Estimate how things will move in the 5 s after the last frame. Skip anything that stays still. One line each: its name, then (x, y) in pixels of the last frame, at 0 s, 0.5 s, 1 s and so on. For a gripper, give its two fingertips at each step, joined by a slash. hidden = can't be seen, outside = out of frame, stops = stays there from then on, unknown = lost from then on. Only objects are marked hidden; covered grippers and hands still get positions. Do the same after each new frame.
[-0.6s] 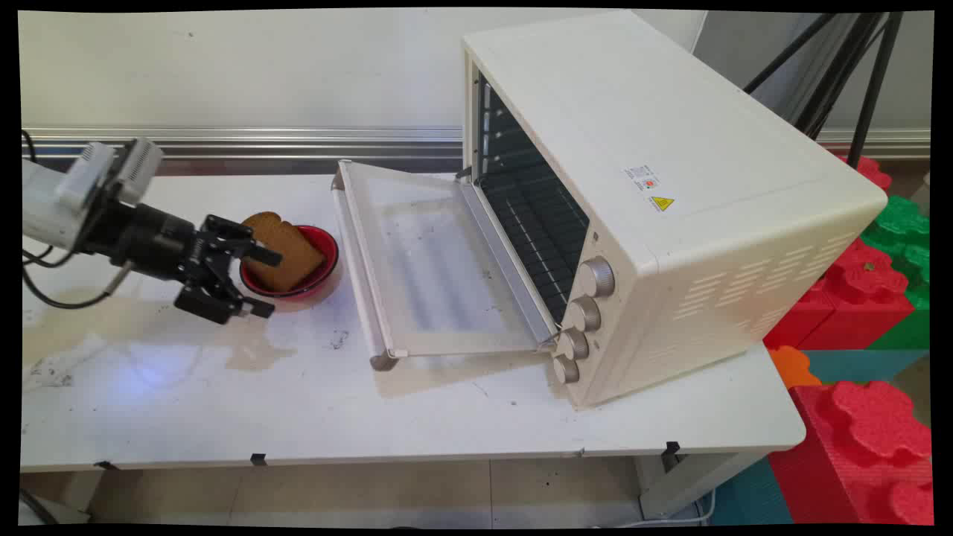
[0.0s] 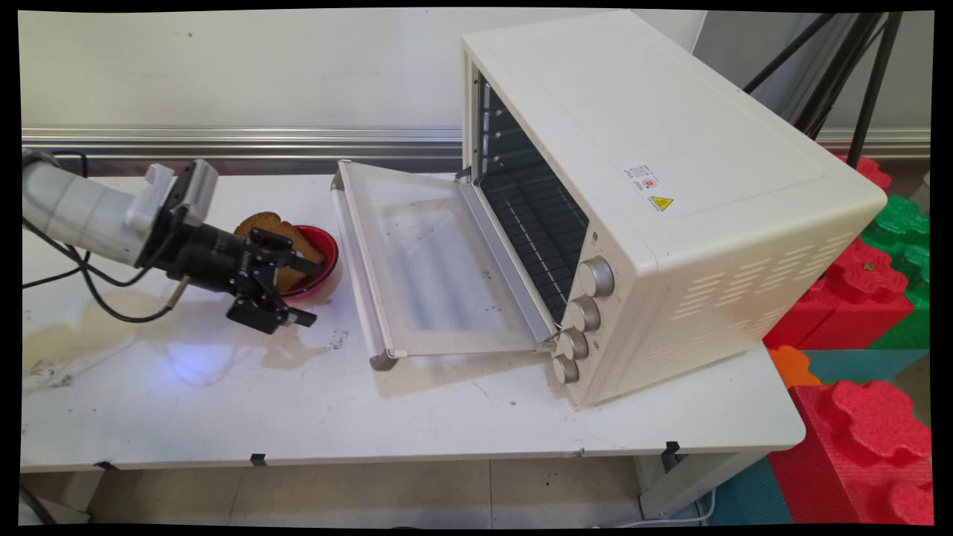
glass toaster oven door: (430, 261) (430, 261) (430, 261) (430, 261) (430, 261) (431, 259) (432, 253) (439, 244) (445, 235) (459, 222) (469, 213)
black robot gripper: (320, 270)/(314, 320) (331, 283)/(325, 316) (341, 297)/(337, 311) (349, 302)/(344, 311) (356, 299)/(352, 306) (361, 290)/(358, 298) (366, 278)/(363, 286) (373, 257)/(370, 265) (380, 236)/(377, 244) (394, 210)/(391, 218) (405, 192)/(402, 201)

